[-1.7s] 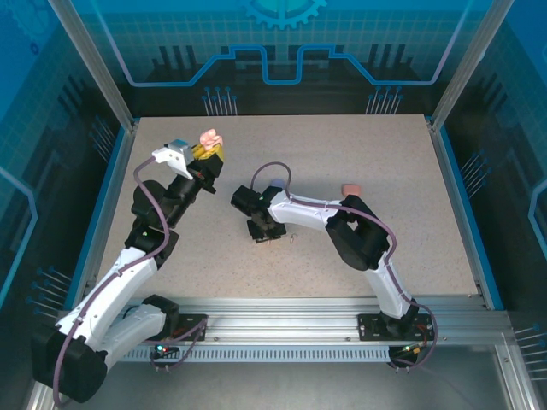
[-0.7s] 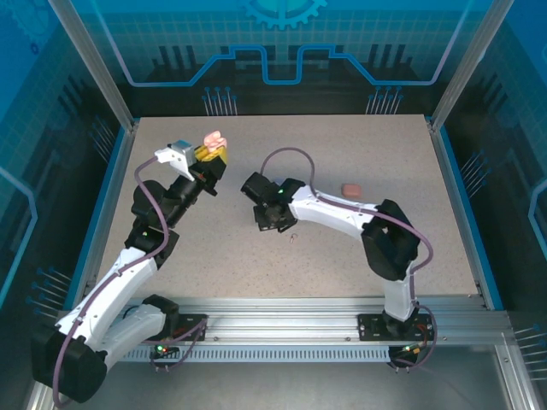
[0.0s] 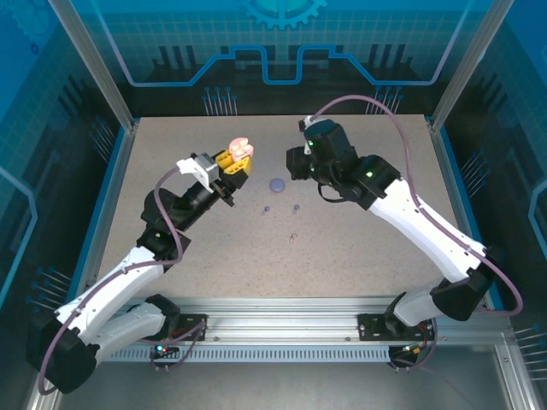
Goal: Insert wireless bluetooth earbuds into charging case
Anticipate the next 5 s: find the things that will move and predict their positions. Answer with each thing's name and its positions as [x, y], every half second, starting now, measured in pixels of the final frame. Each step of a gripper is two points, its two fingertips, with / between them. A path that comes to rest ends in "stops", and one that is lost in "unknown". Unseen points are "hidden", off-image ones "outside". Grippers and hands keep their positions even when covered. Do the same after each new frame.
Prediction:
round pink charging case: [241, 149] [247, 152] [252, 154] [253, 154] [253, 155] [254, 156] [255, 156] [255, 156] [254, 155] [251, 153] [248, 151]
pink earbud: hidden hidden [260, 151] hidden hidden hidden hidden hidden [252, 159] [250, 157] [247, 155]
robot's left gripper: [238, 148]/[243, 153] [246, 149]/[252, 154] [251, 153]/[256, 157] [251, 153]/[256, 158] [251, 153]/[256, 158] [252, 155]/[257, 159] [252, 155]/[258, 160] [252, 155]/[258, 160] [252, 155]/[257, 160] [248, 151]/[253, 155] [245, 150]/[250, 154]
robot's right gripper: [294, 151]/[299, 152] [288, 121]/[293, 120] [262, 130]/[266, 128] [254, 141]/[257, 140] [254, 147]/[257, 145] [257, 146]/[259, 145] [258, 147]/[259, 147] [252, 152]/[264, 147] [272, 134]/[293, 129] [298, 171]/[320, 174] [295, 213]/[314, 220]

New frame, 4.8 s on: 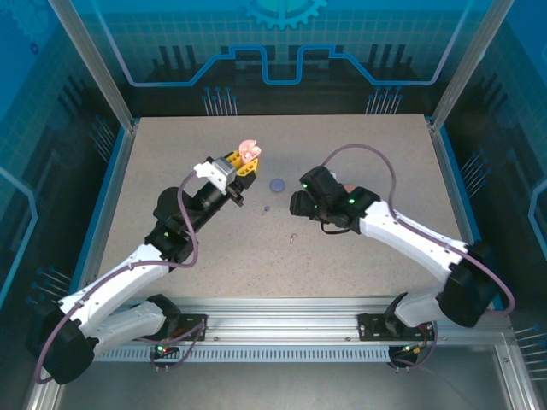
robot's right gripper: [300, 199]/[320, 204] [293, 220]/[310, 228] [291, 223]/[304, 230] [292, 230]/[302, 235] [294, 232]/[301, 236] [295, 233]/[300, 235] [292, 217]/[296, 218] [296, 170]/[302, 170] [294, 129]/[300, 128] [274, 129]/[279, 127] [262, 138]/[268, 134]

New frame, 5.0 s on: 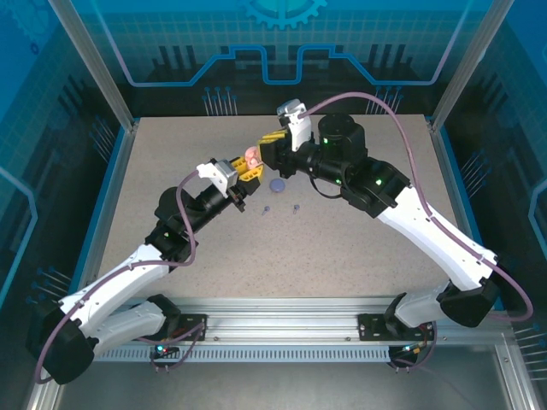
round pink charging case: [255, 157] [255, 157] [255, 157] [256, 156] [256, 156] [260, 158] [265, 160] [268, 163] [272, 170] [270, 166] [245, 167]
pink earbud: [253, 161] [254, 161] [255, 161] [255, 161] [254, 160] [258, 162] [263, 164] [267, 167] hidden hidden hidden
robot's left gripper: [253, 157]/[258, 161] [253, 156]/[258, 161] [253, 156]/[258, 161] [254, 155]/[259, 160] [254, 155]/[259, 160] [254, 154]/[259, 159] [263, 160]/[268, 164] [266, 161]/[271, 166] [270, 164]/[274, 169] [266, 162]/[270, 166] [242, 168]/[247, 168]
robot's right gripper: [262, 138]/[267, 135] [263, 137]/[268, 134] [263, 143]/[268, 140] [261, 147]/[266, 144] [257, 150]/[277, 139] [285, 126]/[309, 122] [268, 121]/[277, 121] [263, 138]/[268, 137] [274, 151]/[278, 150] [317, 157]/[332, 159] [319, 194]/[338, 199]

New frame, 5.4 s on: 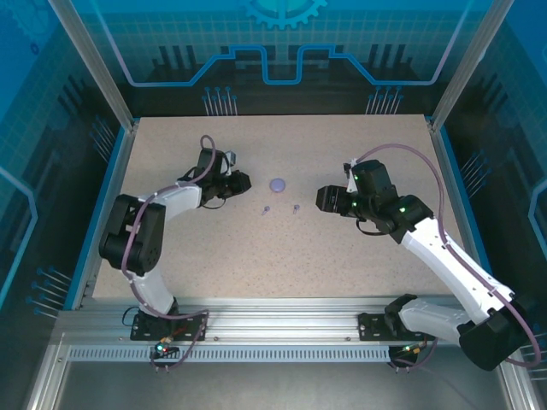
robot's left gripper: [243, 183]/[247, 181] [240, 190]/[244, 188] [227, 194]/[243, 186] [206, 186]/[231, 176] [189, 160]/[217, 152] [180, 159]/[208, 149] [183, 148]/[210, 138] [191, 151]/[215, 140] [196, 157]/[219, 146] [195, 157]/[215, 144] [192, 154]/[211, 140]
robot's right gripper: [323, 192]/[342, 197] [323, 192]/[343, 197] [326, 190]/[346, 195] [330, 186]/[355, 193] [332, 185]/[357, 192] [333, 177]/[358, 183] [339, 170]/[365, 177] [319, 175]/[345, 183] [287, 170]/[313, 176] [274, 173]/[298, 178] [268, 179]/[290, 183]

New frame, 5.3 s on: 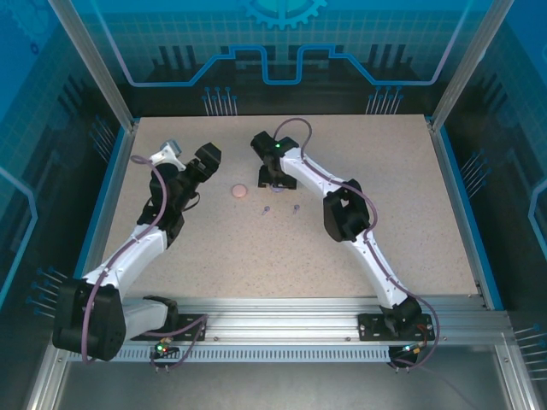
round purple charging case: [277, 185] [278, 185] hidden hidden hidden hidden hidden hidden hidden hidden [300, 214]
robot's left gripper: [193, 158]/[212, 143] [193, 158]/[212, 144] [193, 156]/[214, 143] [199, 151]/[219, 138] [209, 151]/[228, 138] [213, 159]/[232, 149] [220, 174]/[241, 163] [220, 189]/[241, 176] [223, 211]/[245, 198] [230, 215]/[251, 204] [253, 212]/[271, 207]
robot's right gripper: [269, 181]/[289, 184] [274, 182]/[286, 184] [274, 170]/[286, 172] [277, 166]/[290, 168] [294, 208]/[308, 209] [303, 236]/[316, 238] [303, 244]/[316, 246] [298, 244]/[311, 247] [296, 240]/[308, 245] [299, 229]/[309, 237] [299, 204]/[306, 214]

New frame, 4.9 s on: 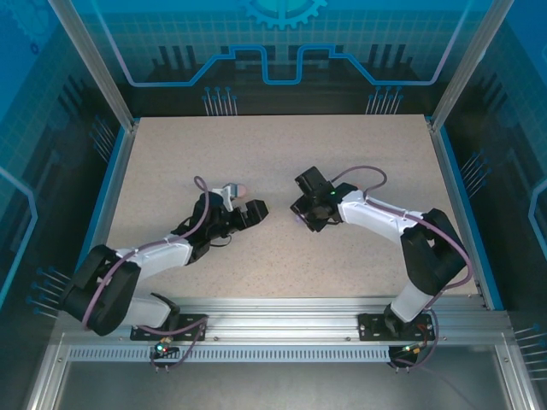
round purple charging case: [302, 217] [294, 205] [293, 203] [293, 203] [295, 202] [296, 201] [297, 199] [297, 200] [297, 204] stops
robot's left gripper: [248, 212]/[267, 205] [265, 215]/[281, 215] [274, 206]/[285, 205] [282, 199]/[292, 198] [285, 196]/[293, 194] [290, 194]/[294, 192] [292, 194]/[295, 193] [290, 198]/[294, 196] [291, 200]/[293, 200] [294, 205]/[296, 206] [295, 204]/[297, 204]
robot's right gripper: [300, 208]/[308, 218] [292, 193]/[298, 204] [290, 192]/[297, 203] [291, 190]/[297, 201] [291, 187]/[297, 199] [293, 186]/[298, 198] [295, 186]/[300, 199] [314, 176]/[323, 199] [333, 191]/[350, 205] [307, 197]/[322, 199] [304, 204]/[317, 204]

